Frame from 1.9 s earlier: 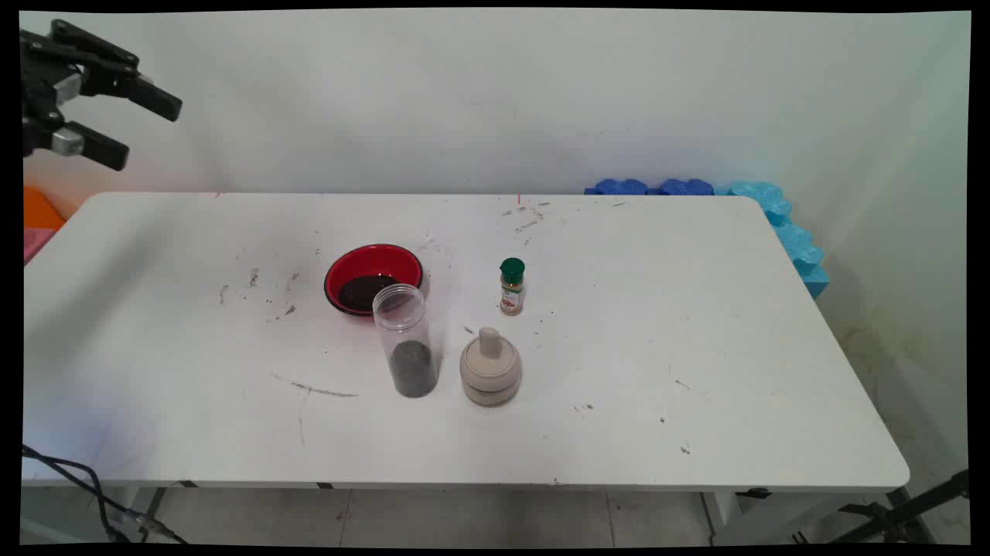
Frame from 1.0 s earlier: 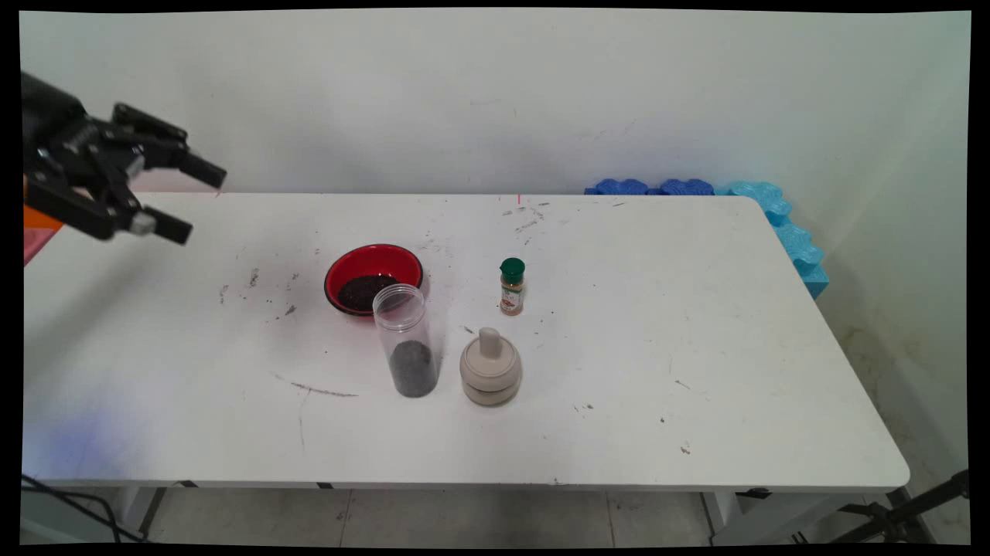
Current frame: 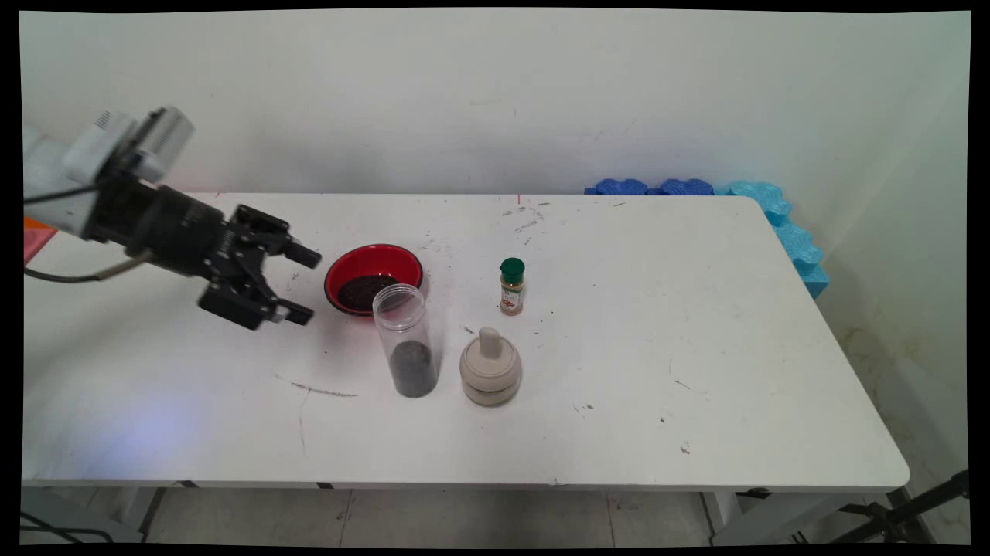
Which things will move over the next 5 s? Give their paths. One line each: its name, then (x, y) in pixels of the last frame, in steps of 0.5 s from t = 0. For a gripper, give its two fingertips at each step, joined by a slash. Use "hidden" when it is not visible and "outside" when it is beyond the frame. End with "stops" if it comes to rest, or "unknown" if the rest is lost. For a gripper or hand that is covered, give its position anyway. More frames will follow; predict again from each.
clear plastic jar with black seeds: (407, 340) (407, 340) (407, 340) (407, 339) (410, 336) (400, 317) (378, 287) (346, 259) (329, 236) stops
robot gripper: (309, 317)/(319, 261) (356, 336)/(361, 281) (385, 347)/(389, 292) (406, 351)/(408, 298) (416, 346)/(416, 305) (409, 326)/(408, 289) (386, 295)/(387, 259) (354, 262)/(357, 230) (336, 232)/(340, 205) (335, 216)/(336, 199) (338, 213)/(333, 211)

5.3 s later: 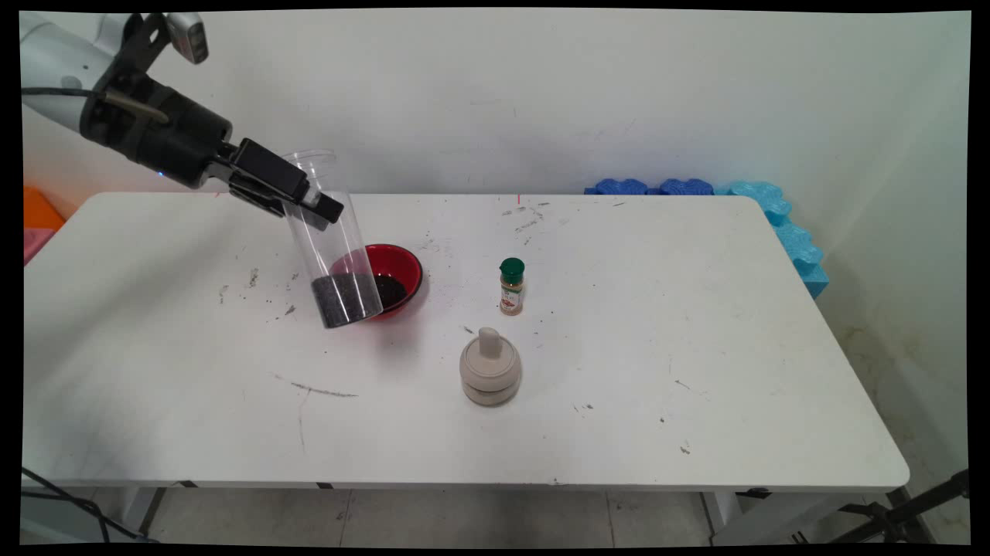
clear plastic jar with black seeds: (331, 239) (340, 246) (354, 249) (362, 248) (367, 245) (372, 238) (376, 232) (380, 226) (386, 215) (394, 205) (401, 195)
robot gripper: (340, 212)/(326, 222) (348, 210)/(332, 232) (360, 205)/(341, 238) (367, 202)/(345, 241) (371, 200)/(348, 244) (374, 199)/(350, 246) (378, 197)/(353, 249) (380, 194)/(357, 247) (383, 186)/(365, 238) (386, 182)/(374, 232) (391, 179)/(383, 225)

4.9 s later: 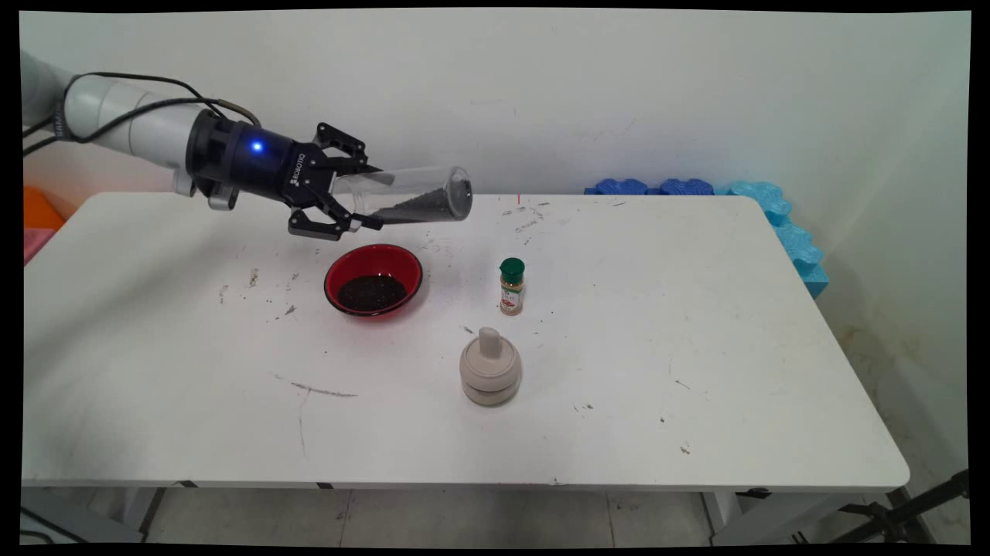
clear plastic jar with black seeds: (401, 196) (406, 188) (412, 180) (411, 171) (409, 162) (407, 153) (405, 147) (409, 137) (411, 128) (414, 121) (416, 114)
robot gripper: (390, 179)/(382, 226) (399, 177)/(390, 219) (403, 172)/(397, 211) (401, 164)/(396, 203) (399, 156)/(393, 195) (396, 148)/(391, 187) (393, 144)/(391, 182) (395, 136)/(393, 174) (398, 128)/(396, 165) (399, 121)/(399, 159) (401, 116)/(401, 154)

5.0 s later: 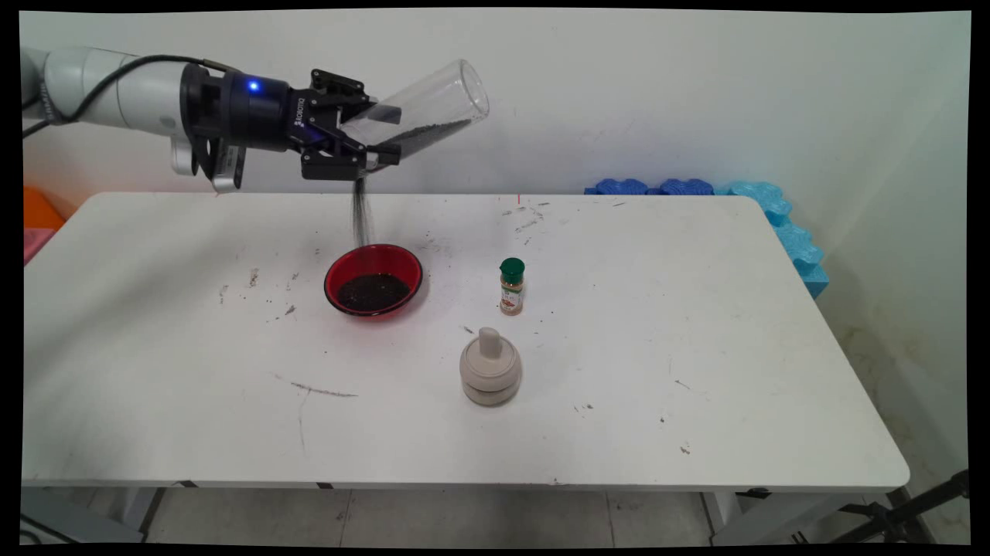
clear plastic jar with black seeds: (416, 114) (418, 108) (419, 103) (420, 95) (420, 86) (421, 77) (422, 74) (422, 71) (415, 85) (403, 112) (390, 137)
robot gripper: (401, 116)/(401, 154) (402, 109)/(402, 150) (402, 107)/(402, 145) (402, 99)/(403, 138) (402, 91)/(403, 131) (402, 83)/(404, 125) (403, 80)/(405, 122) (404, 76)/(405, 119) (400, 86)/(399, 132) (391, 99)/(387, 149) (382, 109)/(372, 161)

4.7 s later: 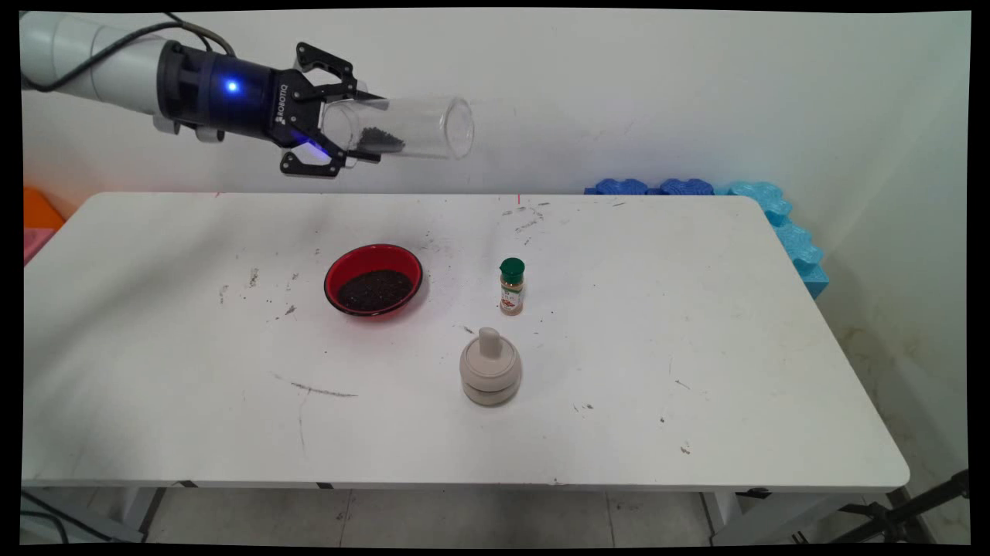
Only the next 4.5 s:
clear plastic jar with black seeds: (396, 127) (384, 147) (373, 162) (359, 170) (348, 163) (342, 168) (343, 193) (346, 222) (351, 254) (372, 304)
robot gripper: (387, 105)/(381, 158) (378, 113)/(364, 163) (371, 119)/(353, 168) (362, 134)/(345, 164) (354, 137)/(342, 153) (348, 155)/(346, 144) (349, 188)/(351, 165) (353, 224)/(356, 193) (358, 261)/(363, 224) (378, 311)/(379, 272)

